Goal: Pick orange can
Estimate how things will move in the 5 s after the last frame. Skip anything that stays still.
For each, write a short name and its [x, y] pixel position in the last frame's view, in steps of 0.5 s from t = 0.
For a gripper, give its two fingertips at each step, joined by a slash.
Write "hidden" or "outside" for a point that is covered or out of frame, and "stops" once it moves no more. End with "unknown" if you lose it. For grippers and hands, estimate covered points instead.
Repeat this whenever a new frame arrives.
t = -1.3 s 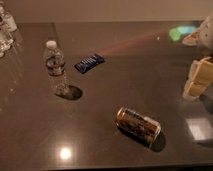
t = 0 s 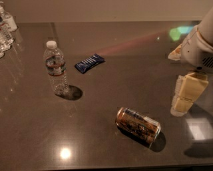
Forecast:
orange can: [138, 125] [138, 125] [138, 125] [138, 125] [138, 125] [138, 125] [138, 125] [138, 125] [140, 122] [144, 113] [151, 93]
robot gripper: [177, 114]/[169, 57] [167, 128]/[162, 68] [157, 141]/[154, 79] [148, 150]/[148, 86] [141, 157]/[144, 92] [138, 158]/[141, 96] [135, 157]/[140, 99] [136, 143]/[140, 113] [137, 135]/[141, 115] [142, 125]/[145, 105] [149, 104]/[151, 84]

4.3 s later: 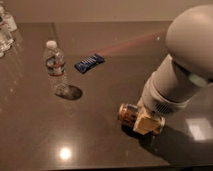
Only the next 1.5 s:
orange can: [141, 120] [149, 100] [156, 79] [161, 66]
robot gripper: [139, 131]/[142, 112] [146, 111]/[149, 91] [154, 91]/[155, 69] [158, 77]/[160, 55]

